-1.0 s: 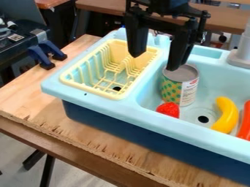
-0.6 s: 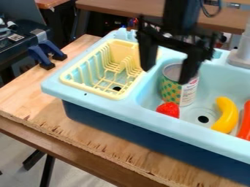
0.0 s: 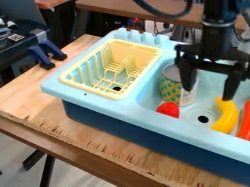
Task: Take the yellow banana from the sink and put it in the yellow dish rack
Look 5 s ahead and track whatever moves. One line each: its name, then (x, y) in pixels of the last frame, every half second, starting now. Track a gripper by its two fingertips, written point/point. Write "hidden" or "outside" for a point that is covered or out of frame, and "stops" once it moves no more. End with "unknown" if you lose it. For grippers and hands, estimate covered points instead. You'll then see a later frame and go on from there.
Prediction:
yellow banana: (227, 116) (227, 116) (226, 115) (225, 115) (224, 110) (224, 96) (197, 67) (131, 34) (104, 42) (95, 76) (107, 82)
orange toy carrot: (246, 122) (247, 122) (247, 123) (247, 124) (249, 130) stops
black robot gripper: (188, 91)/(226, 100) (199, 93)/(235, 99) (201, 106)/(237, 110) (203, 118)/(239, 121) (206, 119)/(238, 125) (210, 103)/(236, 109) (184, 73)/(212, 79) (120, 39)/(149, 45) (95, 46)/(121, 53) (87, 79)/(110, 86) (99, 87)/(120, 93)

